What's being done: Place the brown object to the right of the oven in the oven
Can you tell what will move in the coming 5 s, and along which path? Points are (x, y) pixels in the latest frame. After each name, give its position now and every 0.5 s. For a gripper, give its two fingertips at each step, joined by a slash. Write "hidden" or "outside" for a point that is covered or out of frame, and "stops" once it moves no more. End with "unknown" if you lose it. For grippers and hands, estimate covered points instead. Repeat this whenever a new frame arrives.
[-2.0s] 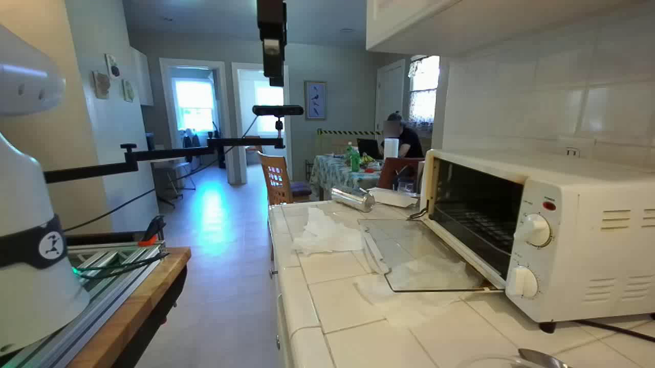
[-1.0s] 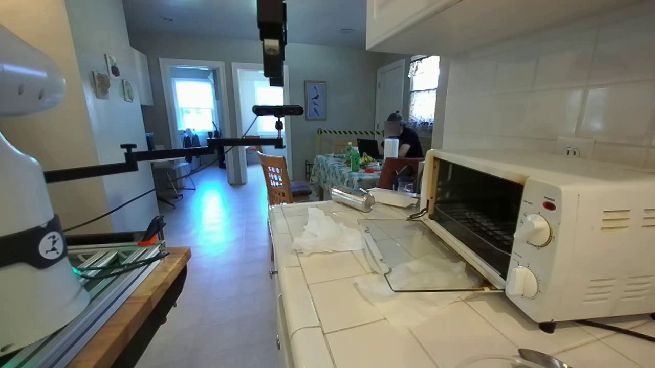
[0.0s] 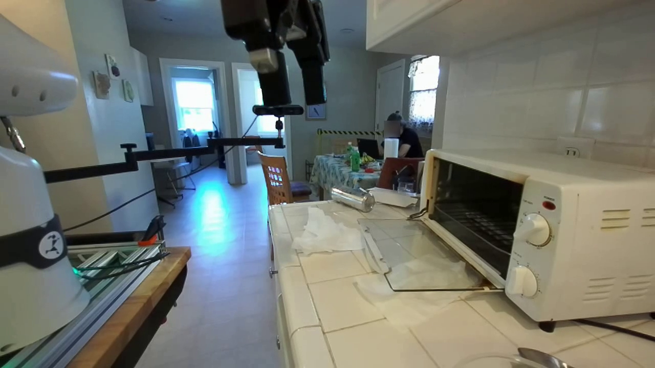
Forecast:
gripper: (280, 105)/(315, 105) (292, 99)/(319, 102) (319, 90)/(327, 98) (373, 138)/(348, 128) (382, 144)/(350, 137) (389, 176)/(348, 147) (415, 192)/(360, 152) (453, 280)/(380, 204) (527, 323)/(417, 233) (580, 307)/(459, 233) outside/(451, 277)

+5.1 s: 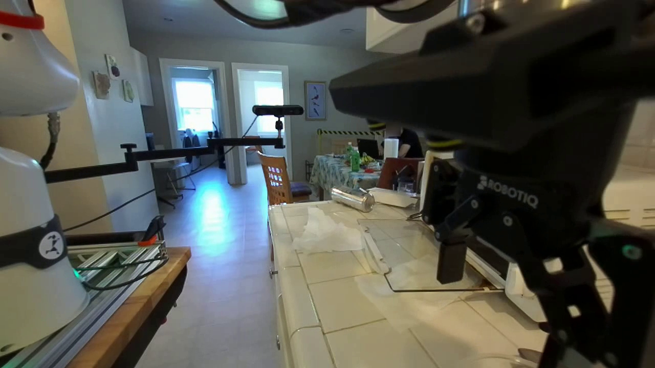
clear plastic cup: (495, 363) (495, 363) (495, 363) (495, 363) (495, 363) (495, 362) (499, 363) (501, 364) hidden hidden (387, 358)
gripper: outside/(450, 285) outside/(454, 301) outside/(454, 296) outside/(461, 297) outside/(477, 341) (496, 366)/(492, 362) outside/(494, 366) (486, 362)/(485, 361) outside outside outside

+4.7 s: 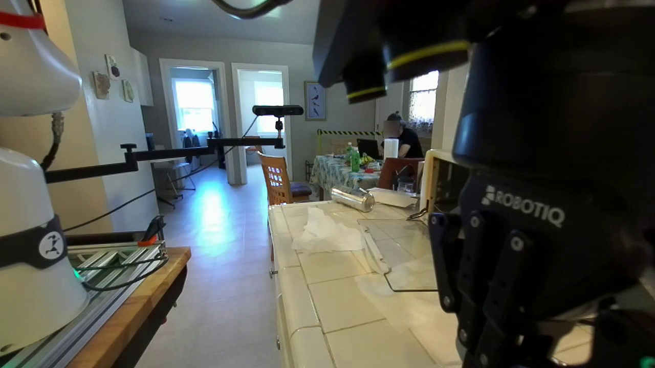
clear plastic cup: hidden (387, 357) (394, 350) (420, 346) (400, 348) (381, 354) (383, 352) (390, 350) (410, 347) (397, 348) (379, 353)
gripper: outside outside outside (586, 332)/(470, 260) (483, 274)/(394, 224) (512, 288)/(406, 235) (614, 328)/(461, 259) outside/(516, 290) outside/(561, 317) outside/(557, 309) outside/(591, 354)

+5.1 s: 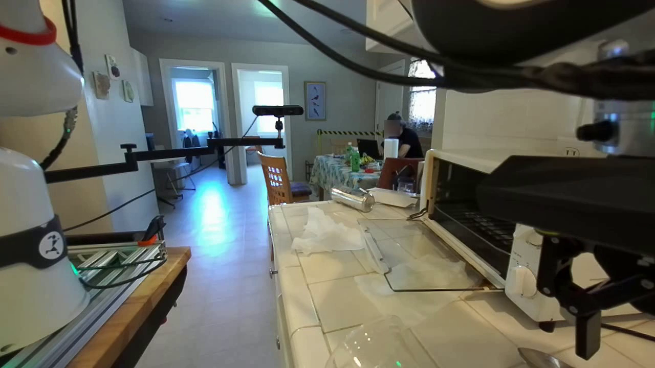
brown block: hidden hidden hidden hidden hidden hidden (604, 360) (545, 323) (481, 273) (450, 249) (447, 245)
clear plastic cup: (377, 354) (371, 355) (385, 351) (400, 348) (396, 348) (379, 353) (369, 355) (368, 356) (377, 353) (392, 349) (398, 348)
gripper: outside/(593, 359) outside outside outside outside outside outside (572, 357)/(541, 339) (491, 272)/(471, 263) (462, 256)/(445, 248) (457, 256)/(441, 249)

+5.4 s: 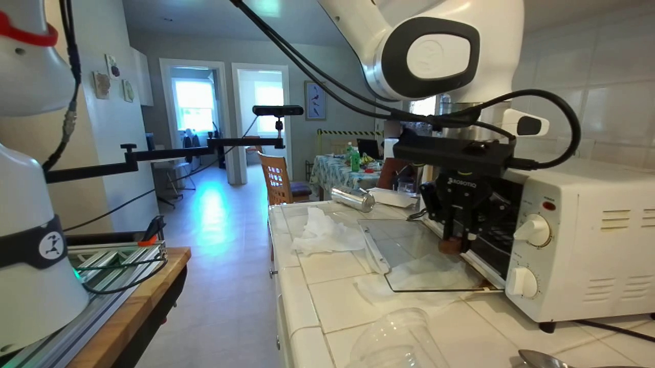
brown block: (450, 245) (446, 242) (442, 237) (435, 231) (434, 223) (442, 218) (446, 218) (451, 217) (454, 220) stops
clear plastic cup: (394, 349) (381, 352) (372, 355) (377, 353) (389, 351) (394, 349) (387, 351) (379, 353) (375, 354) (377, 353) (387, 351)
gripper: (464, 251)/(449, 245) (457, 245)/(443, 239) (457, 245)/(442, 239) (443, 234)/(430, 231) (448, 226)/(435, 225) (454, 222)/(442, 222) (459, 219)/(448, 221) (465, 212)/(454, 216) (469, 215)/(459, 221) (470, 221)/(460, 229) (468, 216)/(458, 223)

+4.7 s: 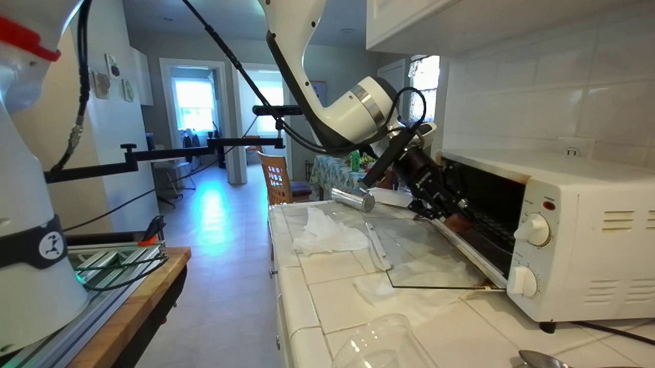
brown block: (457, 223) (459, 219) (464, 220) (469, 221) (475, 222) (481, 222) (487, 222) stops
clear plastic cup: (382, 352) (387, 351) (387, 351) (387, 351) (386, 351) (385, 351) (384, 352) (395, 349) (395, 349) (388, 350) (380, 352)
gripper: (471, 218)/(462, 226) (469, 216)/(459, 223) (472, 205)/(465, 212) (478, 210)/(473, 217) (493, 206)/(491, 214) (497, 209)/(495, 216) (501, 211)/(497, 216) (503, 200)/(492, 216) (502, 198)/(489, 216) (500, 197)/(490, 215) (494, 189)/(488, 211)

